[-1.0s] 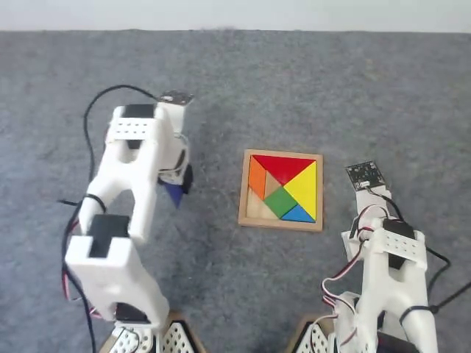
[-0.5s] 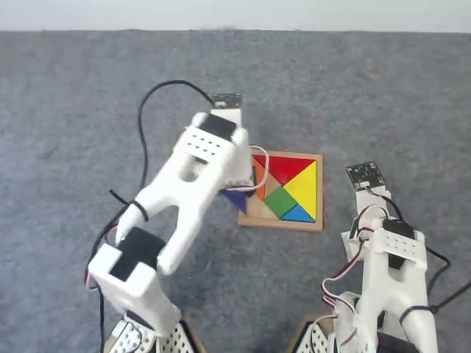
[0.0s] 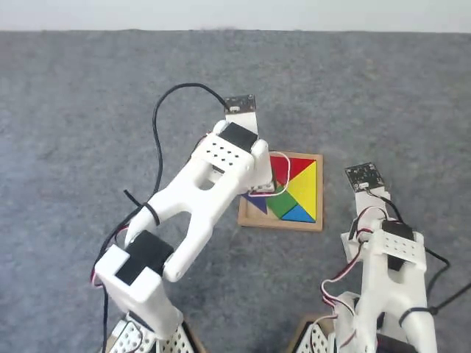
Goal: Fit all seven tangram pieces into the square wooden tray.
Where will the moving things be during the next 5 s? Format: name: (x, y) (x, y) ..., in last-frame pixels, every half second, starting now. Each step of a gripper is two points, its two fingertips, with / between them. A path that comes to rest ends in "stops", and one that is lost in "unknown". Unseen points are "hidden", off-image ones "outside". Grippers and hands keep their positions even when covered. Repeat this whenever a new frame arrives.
purple triangle tangram piece: (258, 197) (263, 196) (266, 196) (269, 196) (269, 197) (273, 201) (273, 201) (273, 201) (273, 202) (271, 204) (262, 206)
left gripper: (250, 193)/(270, 189) (255, 196)/(274, 188) (258, 196)/(277, 189) (260, 196)/(279, 190) (260, 196)/(283, 187) (261, 192)/(290, 181) (264, 188)/(284, 184) (268, 184)/(278, 187) (276, 192)/(286, 195) (276, 193)/(285, 197) (267, 189)/(276, 193)

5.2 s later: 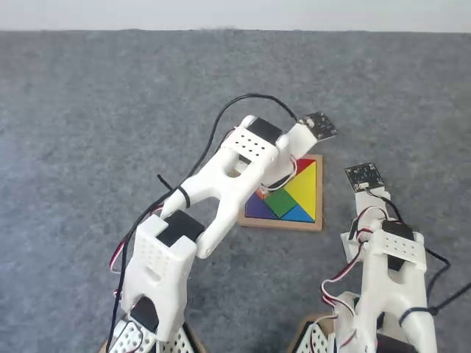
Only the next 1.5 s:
left gripper: (263, 187)/(272, 190) (255, 188)/(263, 192) (171, 192)/(182, 194) (154, 211)/(165, 212)

